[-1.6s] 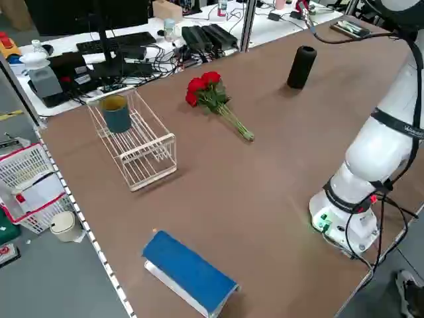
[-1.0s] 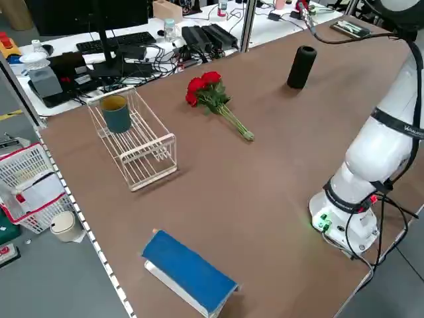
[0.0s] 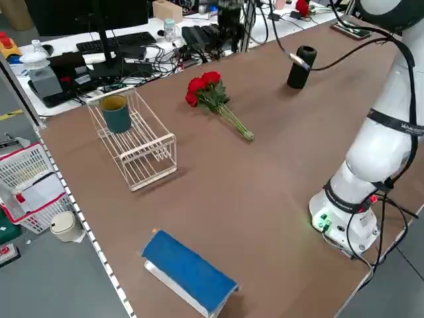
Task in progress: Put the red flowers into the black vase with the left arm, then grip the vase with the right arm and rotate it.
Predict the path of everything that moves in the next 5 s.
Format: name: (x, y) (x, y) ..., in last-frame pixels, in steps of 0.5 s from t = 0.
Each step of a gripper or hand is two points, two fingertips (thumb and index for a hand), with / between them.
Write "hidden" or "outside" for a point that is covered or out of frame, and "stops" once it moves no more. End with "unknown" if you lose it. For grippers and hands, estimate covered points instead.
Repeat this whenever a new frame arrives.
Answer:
red rose bouquet: (215, 101) (215, 101) (215, 101) (215, 101) (214, 101) (213, 101) (211, 100) (215, 79) (227, 54) (243, 29) (260, 5)
robot gripper: (219, 53)/(235, 50) (219, 77)/(233, 71) (218, 101)/(232, 93) (217, 116)/(229, 107) (216, 116)/(226, 107) (216, 113)/(224, 107) (217, 111)/(221, 106) (223, 91)/(226, 86) (236, 65)/(239, 60) (251, 38)/(254, 33) (266, 11)/(270, 7)

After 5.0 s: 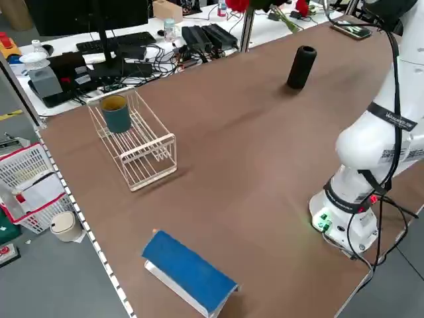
red rose bouquet: (260, 5) (275, 3) (290, 2) (303, 1) (309, 1) (314, 1) (317, 2) (318, 3) (319, 5) (319, 7) (318, 12)
robot gripper: (266, 11)/(270, 7) outside outside outside outside outside outside outside outside outside (316, 24)/(315, 20)

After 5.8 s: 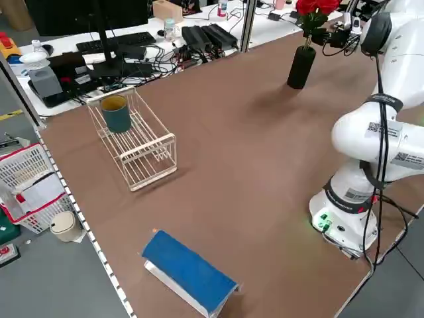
red rose bouquet: (313, 26) (312, 27) (312, 29) (313, 30) (313, 31) (314, 32) (315, 31) (316, 31) (318, 31) (322, 31) (327, 32)
robot gripper: (310, 38)/(309, 34) (310, 40)/(309, 35) (309, 41)/(309, 37) (310, 43)/(309, 38) (311, 44)/(310, 40) (312, 46)/(311, 40) (313, 48)/(311, 40) (313, 50)/(311, 39) (315, 50)/(312, 39) (319, 50)/(316, 38) (324, 50)/(321, 38)

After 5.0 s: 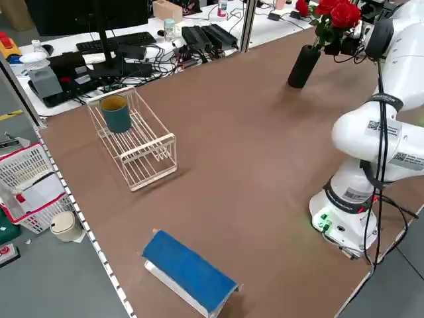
red rose bouquet: (327, 32) (324, 30) (321, 28) (319, 28) (316, 33) (313, 37) stops
robot gripper: (324, 50)/(321, 38) (321, 49)/(317, 38) (318, 48)/(315, 37) (316, 46)/(313, 36) (315, 47)/(312, 34) (317, 47)/(314, 33) (322, 48)/(318, 32) (329, 45)/(326, 30) (337, 39)/(335, 26) (348, 24)/(346, 13) (358, 11)/(354, 2)

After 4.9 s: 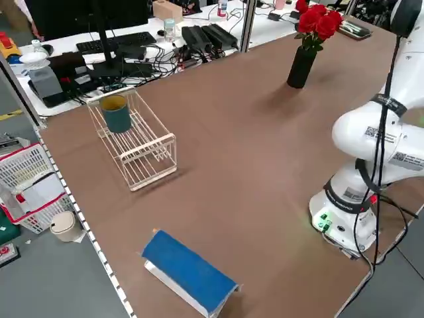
robot gripper: (358, 11)/(354, 2) outside outside outside outside outside outside (217, 18)/(236, 16) (220, 10)/(238, 11) (225, 7)/(243, 8) (233, 11)/(252, 7)
human hand on the left: (43, 38)/(39, 40) (53, 43)/(48, 44) (58, 46)/(50, 47) (58, 48)/(50, 49) (58, 50)/(48, 50) (56, 50)/(47, 50) stops

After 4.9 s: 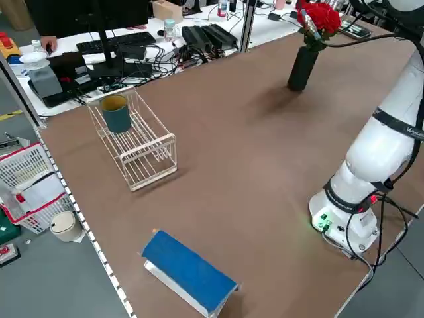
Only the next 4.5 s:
black vase: (303, 69) (306, 67) (309, 64) (306, 61) (304, 57) (304, 59) stops

